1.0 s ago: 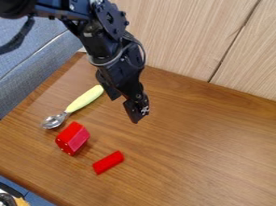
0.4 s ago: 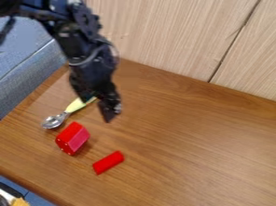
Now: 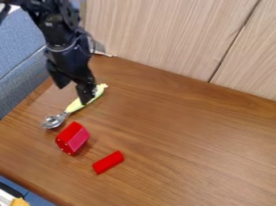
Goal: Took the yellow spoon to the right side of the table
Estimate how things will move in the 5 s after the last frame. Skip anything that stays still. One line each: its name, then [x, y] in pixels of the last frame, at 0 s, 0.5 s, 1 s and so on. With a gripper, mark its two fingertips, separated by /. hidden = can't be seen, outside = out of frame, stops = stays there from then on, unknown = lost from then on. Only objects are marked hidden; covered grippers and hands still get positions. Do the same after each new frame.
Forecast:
yellow-handled spoon: [75, 106] [75, 106] [74, 107] [73, 103] [72, 89] [114, 79] [156, 108] [190, 132] [190, 138] stops
black robot gripper: [62, 87]/[85, 103] [62, 90]/[84, 104] [71, 96]/[86, 104] [74, 96]/[86, 102] [72, 82]/[85, 87] [111, 69]/[127, 76] [152, 98]/[168, 105] [184, 123]/[202, 129] [183, 129]/[204, 135] [175, 125]/[205, 136] [170, 100]/[205, 111]

